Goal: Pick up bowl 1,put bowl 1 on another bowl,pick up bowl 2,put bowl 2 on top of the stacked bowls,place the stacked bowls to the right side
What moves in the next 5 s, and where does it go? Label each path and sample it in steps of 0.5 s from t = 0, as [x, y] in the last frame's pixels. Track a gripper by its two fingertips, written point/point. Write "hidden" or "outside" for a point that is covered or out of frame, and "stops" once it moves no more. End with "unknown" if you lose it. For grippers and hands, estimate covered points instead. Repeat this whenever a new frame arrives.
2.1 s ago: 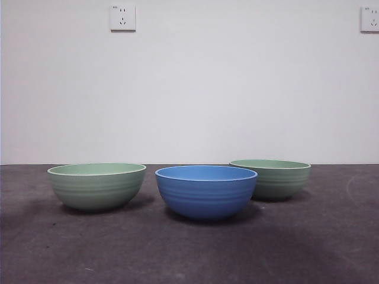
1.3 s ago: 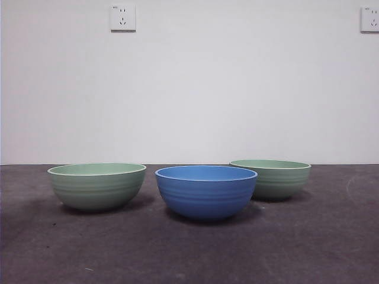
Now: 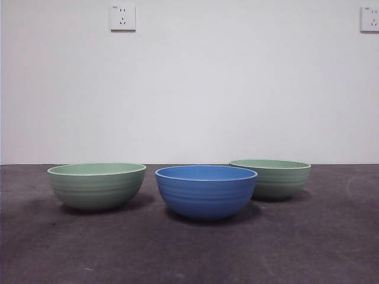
green ribbed bowl: [270, 180] [270, 180] [270, 180] [270, 180] [273, 176] [254, 114] [216, 141] [210, 175] [207, 179] stops
left gripper: outside outside outside outside outside outside outside outside [2, 77]/[23, 65] [29, 166]/[80, 158] [52, 179]/[80, 176]
right gripper: outside [306, 86]/[364, 116] [281, 138]/[333, 155] [288, 172]/[327, 184] [302, 174]/[312, 176] [286, 112]/[292, 114] [251, 135]/[257, 137] [249, 142]/[262, 145] [250, 95]/[280, 104] outside outside

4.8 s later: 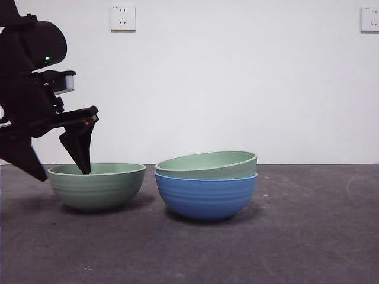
green ribbed bowl: [97, 187] [103, 177] [131, 109] [201, 127] [205, 164] [204, 167] [204, 167] [204, 167] [204, 167] [204, 167] [205, 164]
left gripper: [45, 180]/[87, 176] [65, 170]/[72, 170] [91, 103]/[98, 102] [160, 120]/[167, 118] [165, 155]/[174, 153] [135, 82]/[171, 69] outside outside outside outside outside
right gripper: outside outside outside outside outside [299, 0]/[348, 37] [235, 110]/[298, 132] [215, 157]/[277, 177] [224, 165]/[263, 181] [236, 169]/[257, 180] [243, 170]/[255, 177]

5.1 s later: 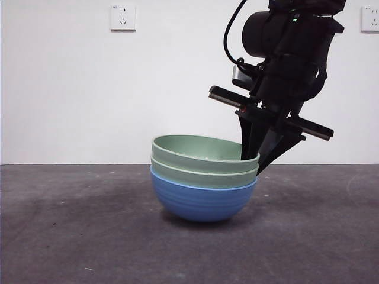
green ribbed bowl: [204, 178] [278, 151] [300, 169] [298, 173] stops
green ribbed bowl: [205, 164] [279, 139] [300, 158] [298, 163] stops
blue ribbed bowl: [203, 193] [276, 162] [298, 181] stops
right gripper: [244, 170]/[255, 176] [313, 146]/[323, 151] [333, 163]/[344, 167] [325, 151]/[353, 159] [333, 101]/[364, 110] outside outside outside outside outside outside

